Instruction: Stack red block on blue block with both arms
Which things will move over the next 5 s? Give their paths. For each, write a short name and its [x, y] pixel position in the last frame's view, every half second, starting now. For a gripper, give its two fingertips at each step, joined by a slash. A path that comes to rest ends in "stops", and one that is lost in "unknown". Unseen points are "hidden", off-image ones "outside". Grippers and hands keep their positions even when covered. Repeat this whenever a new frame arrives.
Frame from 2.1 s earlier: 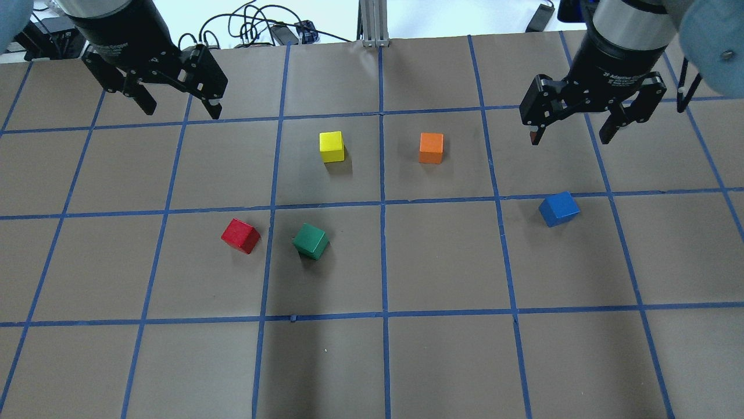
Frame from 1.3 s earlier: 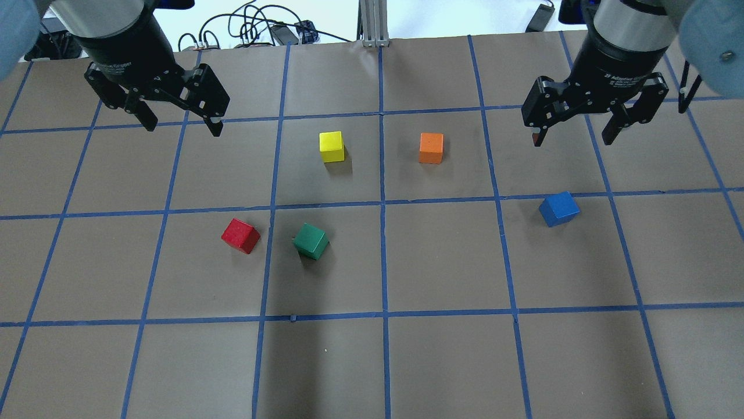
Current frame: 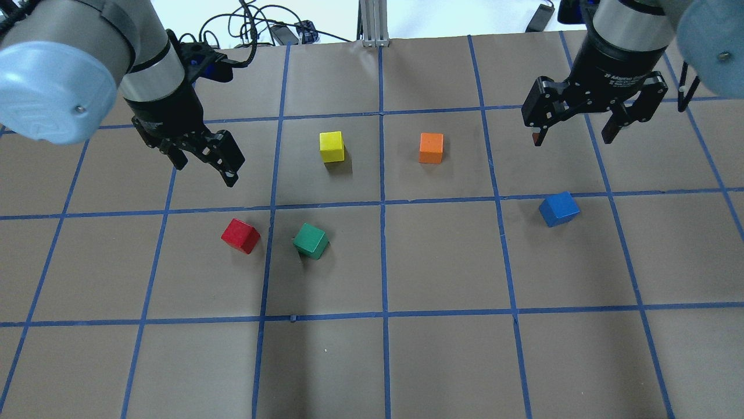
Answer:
red block: [241, 236] [241, 236] [241, 236] [241, 237] [240, 236] [236, 229] [275, 193] [328, 177] [375, 191] stops
robot's left gripper: [184, 167]/[231, 181] [208, 189]/[249, 204] [201, 216]/[241, 226] [214, 225]/[252, 234] [222, 229]/[256, 238] [227, 223]/[250, 229] [246, 190]/[270, 193] [323, 169]/[349, 168] [365, 188]/[389, 188] [362, 193]/[392, 193] [337, 170]/[380, 169]

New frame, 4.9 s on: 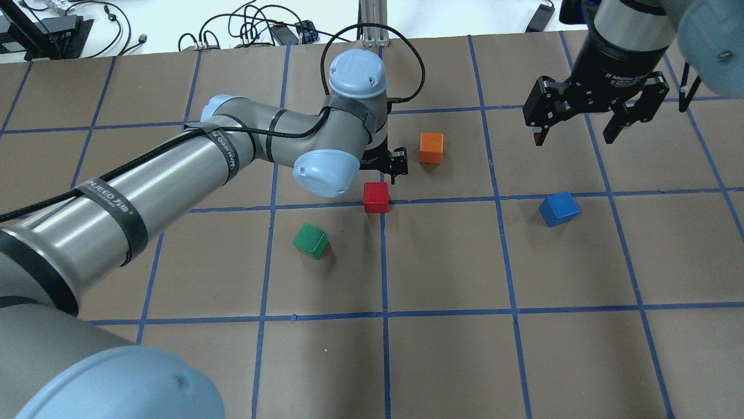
robot's left gripper: [348, 180]/[390, 179] [286, 144]/[333, 146] [197, 134]/[251, 142] [160, 127]/[219, 133] [147, 126]/[208, 128] stops
robot's right gripper: [539, 141]/[604, 140] [535, 141]/[598, 140] [516, 129]/[575, 132] [447, 133]/[497, 133] [396, 151]/[442, 147] [372, 169]/[415, 165] [361, 179]/[403, 177] [361, 189]/[401, 188] [355, 194]/[395, 193] [364, 195]/[388, 194] [368, 183]/[393, 183]

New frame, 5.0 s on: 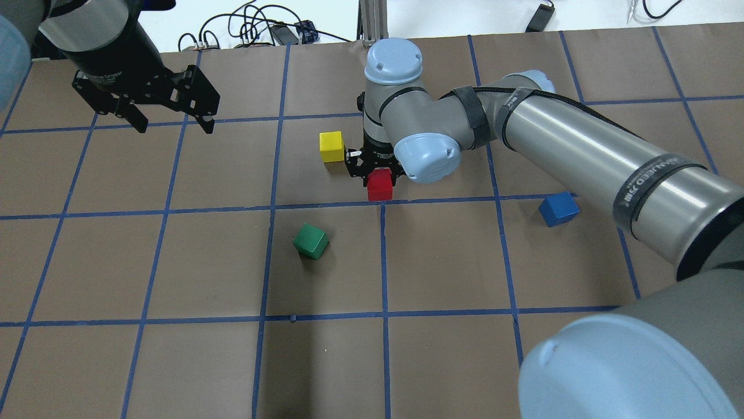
red block: [379, 184] [437, 157] [515, 154] [558, 165] [569, 177] [569, 185] [571, 191] stops
robot's right gripper: [368, 183]/[393, 183] [421, 156]/[447, 155] [505, 147]/[532, 145] [552, 163]/[576, 158] [558, 176]/[581, 169] [556, 185]/[578, 178] [559, 190]/[582, 183] [558, 194]/[581, 188] [557, 194]/[580, 188] [553, 194]/[591, 184] [568, 186]/[611, 176]

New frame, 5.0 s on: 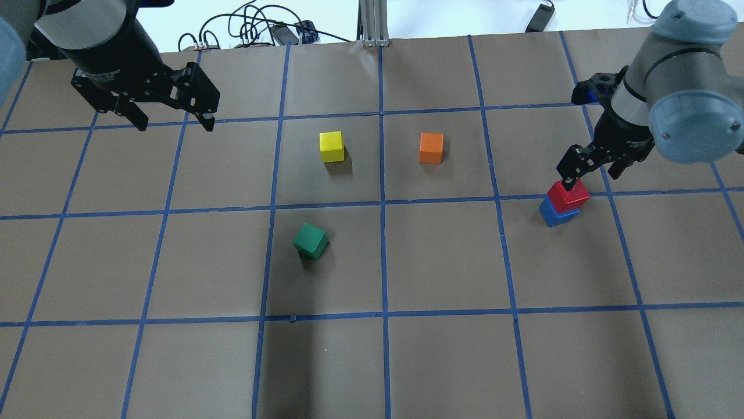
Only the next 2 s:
robot's right gripper: [568, 186]/[611, 176] [578, 168]/[635, 164] [531, 163]/[592, 161] stops

